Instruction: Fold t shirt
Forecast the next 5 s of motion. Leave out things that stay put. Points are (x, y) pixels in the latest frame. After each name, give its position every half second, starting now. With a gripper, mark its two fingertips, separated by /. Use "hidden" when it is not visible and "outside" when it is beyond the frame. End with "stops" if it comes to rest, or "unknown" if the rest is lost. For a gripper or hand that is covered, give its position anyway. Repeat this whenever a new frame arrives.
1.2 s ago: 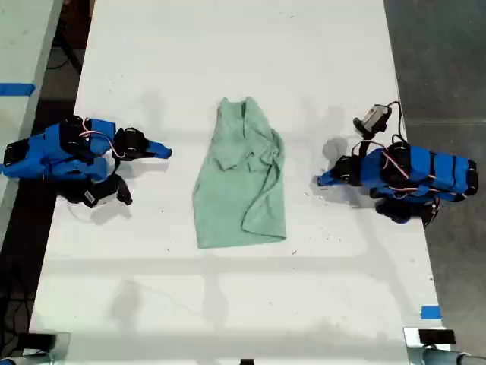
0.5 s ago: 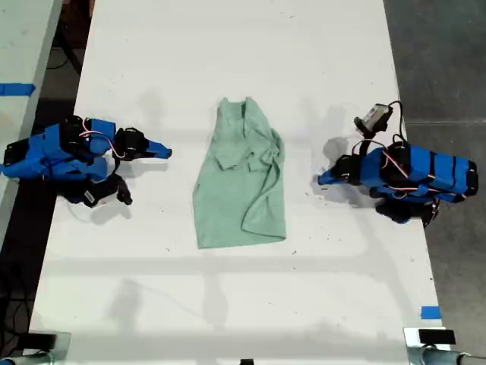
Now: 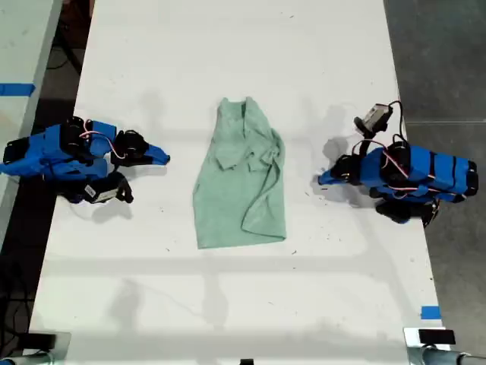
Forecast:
robot's left gripper: (168, 163)/(168, 163) (183, 202)/(198, 198) (189, 209)/(204, 206) (192, 205)/(192, 205) (207, 188)/(207, 188) (246, 194)/(254, 193) (220, 142)/(220, 142) (165, 148)/(165, 148) (166, 161)/(166, 161) stops

